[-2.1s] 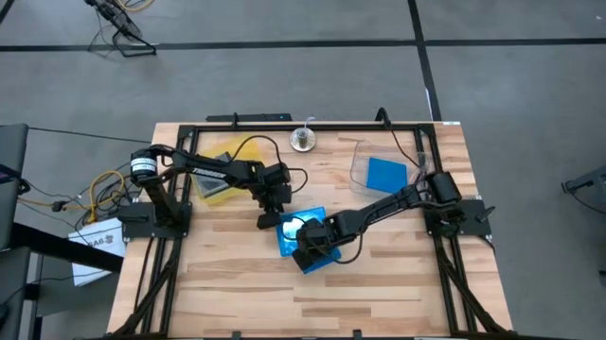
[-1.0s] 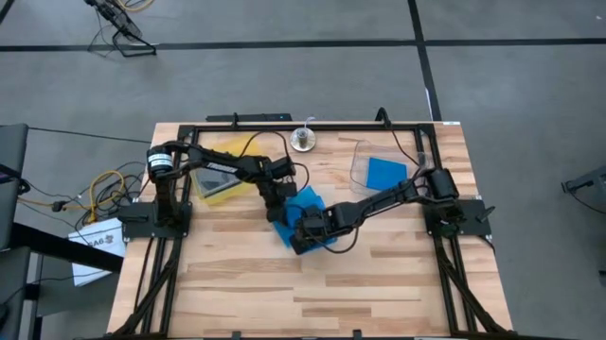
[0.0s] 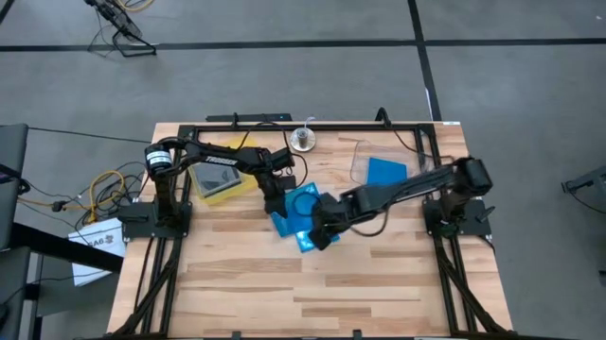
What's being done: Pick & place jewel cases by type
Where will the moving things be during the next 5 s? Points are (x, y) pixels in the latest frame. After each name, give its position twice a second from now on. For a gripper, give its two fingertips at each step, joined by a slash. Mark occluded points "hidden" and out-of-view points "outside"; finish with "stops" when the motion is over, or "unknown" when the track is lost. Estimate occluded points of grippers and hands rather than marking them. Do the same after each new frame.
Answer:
blue jewel case: (298, 210) (302, 207) (305, 190) (308, 174) (311, 158) (309, 155) (307, 152) (313, 157) (332, 170) (354, 179) (368, 170)
robot's left gripper: (287, 218)/(287, 218) (289, 214)/(289, 214) (310, 187)/(310, 187) (303, 170)/(303, 171) (302, 164)/(302, 165) (302, 161)/(303, 161) (306, 164)/(306, 164) (307, 169)/(307, 169) (331, 185)/(331, 185) (349, 194)/(350, 194) (371, 184)/(371, 184)
robot's right gripper: (324, 229)/(324, 229) (358, 220)/(358, 220) (370, 222)/(370, 222) (373, 220)/(373, 220) (372, 217)/(372, 217) (372, 217)/(372, 217) (373, 220)/(373, 220) (376, 215)/(376, 215) (387, 196)/(387, 196) (398, 179)/(398, 179) (393, 180)/(393, 180)

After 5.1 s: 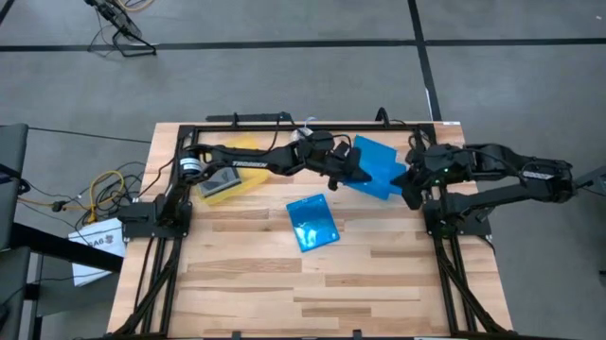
blue jewel case: (370, 167) (370, 164) (382, 176) (386, 181) (386, 182) (385, 182) (385, 179) stops
robot's left gripper: (371, 179)/(372, 178) (372, 177)/(373, 176) (392, 181)/(392, 180) (390, 189)/(391, 188) (393, 196)/(394, 195) (392, 197)/(394, 194) (392, 199)/(395, 194) (394, 196)/(397, 192) (391, 207)/(394, 204) (347, 195)/(353, 197) (306, 202)/(313, 205)
robot's right gripper: (391, 183)/(391, 183) (387, 205)/(387, 205) (395, 211)/(395, 211) (404, 210)/(404, 210) (404, 211)/(404, 211) (403, 213)/(403, 213) (395, 203)/(395, 203) (396, 205)/(396, 205) (401, 212)/(401, 212) (405, 209)/(405, 209) (386, 215)/(386, 215)

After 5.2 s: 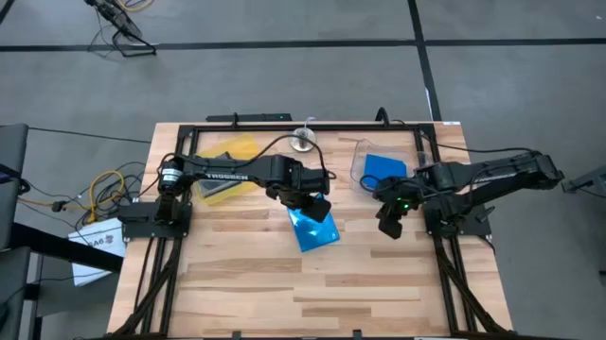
blue jewel case: (313, 223) (313, 223) (313, 223) (313, 223) (311, 224) (309, 224) (311, 223) (312, 223) (309, 224) (296, 226) (294, 230)
robot's left gripper: (302, 207)/(308, 211) (285, 217)/(292, 219) (279, 233)/(285, 231) (268, 229)/(274, 229) (268, 233)/(279, 233) (266, 231)/(278, 230) (269, 230)/(281, 229) (275, 228)/(286, 226) (276, 229)/(287, 227) (275, 228)/(286, 226) (280, 226)/(289, 226)
robot's right gripper: (377, 217)/(377, 217) (365, 222)/(365, 222) (348, 218)/(348, 218) (343, 220)/(343, 220) (334, 220)/(334, 220) (324, 223)/(324, 223) (332, 215)/(332, 215) (337, 214)/(337, 214) (331, 217)/(331, 217) (311, 220)/(311, 220) (310, 221)/(310, 221)

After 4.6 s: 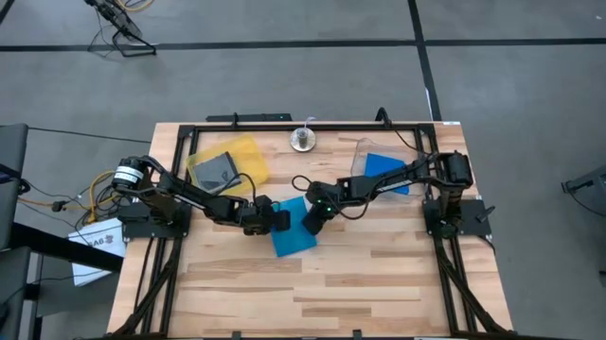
blue jewel case: (293, 227) (295, 231) (293, 239) (289, 238) (285, 216) (279, 207) (279, 208) (279, 202) (282, 196) (290, 194) (294, 195)
robot's left gripper: (276, 227)/(287, 226) (284, 226)/(290, 226) (291, 240)/(291, 240) (290, 238)/(290, 238) (281, 218)/(281, 218) (274, 208)/(274, 208) (272, 209)/(272, 209) (276, 205)/(276, 206) (280, 187)/(280, 187) (293, 188)/(293, 188) (291, 195)/(291, 195)
robot's right gripper: (310, 221)/(310, 221) (309, 220)/(309, 220) (318, 226)/(318, 226) (323, 235)/(323, 235) (355, 238)/(355, 238) (372, 245)/(372, 245) (374, 250)/(374, 250) (364, 247)/(364, 247) stops

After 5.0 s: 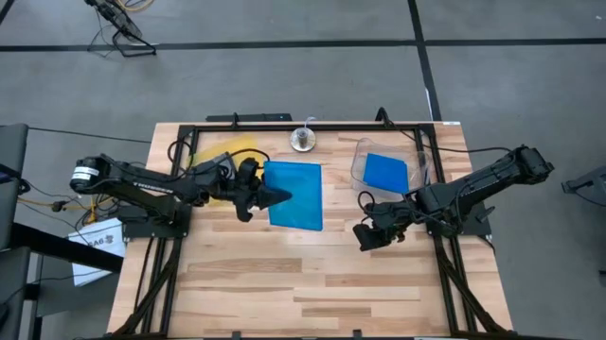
blue jewel case: (294, 195) (286, 187) (280, 180) (283, 171) (290, 152) (327, 157) (364, 161) (386, 166) (387, 170) (387, 174) (387, 175)
robot's left gripper: (291, 195)/(291, 195) (285, 190)/(285, 190) (280, 180)/(280, 180) (284, 174)/(284, 174) (283, 150)/(283, 150) (329, 152)/(329, 152) (367, 161)/(367, 161) (389, 169)/(389, 169) (379, 176)/(380, 176) (387, 178)/(387, 178) (388, 174)/(388, 174)
robot's right gripper: (361, 251)/(361, 251) (361, 250)/(361, 250) (361, 250)/(361, 250) (360, 248)/(360, 248) (354, 227)/(354, 227) (382, 199)/(382, 199) (405, 189)/(405, 189) (408, 198)/(408, 198) (410, 207)/(410, 207) (407, 215)/(407, 215) (400, 212)/(400, 212)

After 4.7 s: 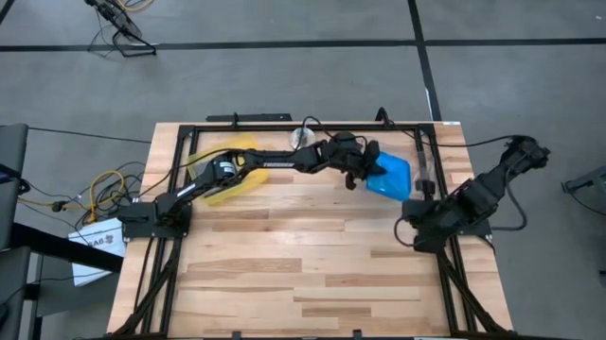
robot's left gripper: (388, 173)/(388, 173) (388, 175)/(388, 174) (388, 177)/(389, 175) (386, 181)/(391, 175) (388, 183)/(395, 175) (391, 187)/(396, 179) (391, 187)/(394, 178) (399, 169)/(393, 164) (375, 158)/(374, 167) (332, 132)/(334, 148) (319, 136)/(322, 152)
robot's right gripper: (404, 218)/(404, 218) (397, 202)/(397, 202) (387, 191)/(387, 191) (387, 187)/(387, 187) (396, 182)/(396, 182) (401, 179)/(401, 179) (410, 178)/(410, 178) (426, 180)/(426, 180) (423, 178)/(423, 178) (417, 180)/(417, 180) (407, 182)/(407, 182)

